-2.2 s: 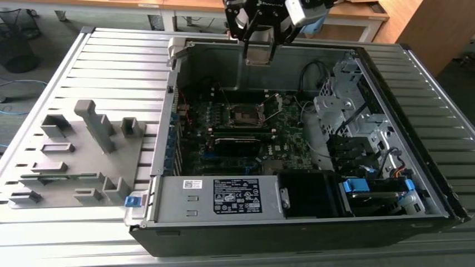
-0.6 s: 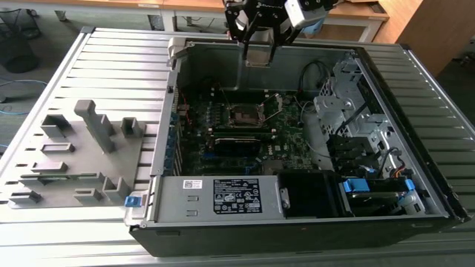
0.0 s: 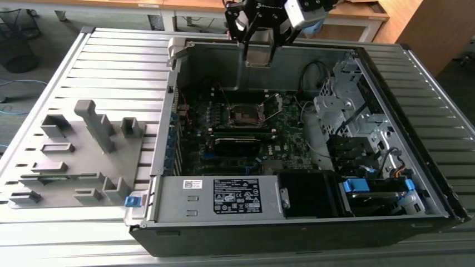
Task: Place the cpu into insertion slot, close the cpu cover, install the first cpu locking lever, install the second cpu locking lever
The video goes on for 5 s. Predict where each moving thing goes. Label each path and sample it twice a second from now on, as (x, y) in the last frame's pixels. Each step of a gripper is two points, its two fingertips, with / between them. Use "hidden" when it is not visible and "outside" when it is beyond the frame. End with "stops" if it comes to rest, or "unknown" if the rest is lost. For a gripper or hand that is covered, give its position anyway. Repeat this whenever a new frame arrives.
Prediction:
square silver CPU: (258, 59) (258, 60) (257, 61) (257, 63) (257, 64) (256, 64) (256, 65) (256, 67) (255, 69) (255, 71) (255, 74)
gripper: (268, 62)/(246, 61) (268, 63)/(246, 62) (267, 64)/(246, 63) (267, 65)/(246, 64) (267, 67)/(246, 65) (267, 68)/(246, 66) (267, 68)/(246, 67) (266, 68)/(244, 67) (265, 71)/(244, 70) (265, 74)/(244, 73) (265, 76)/(244, 76)

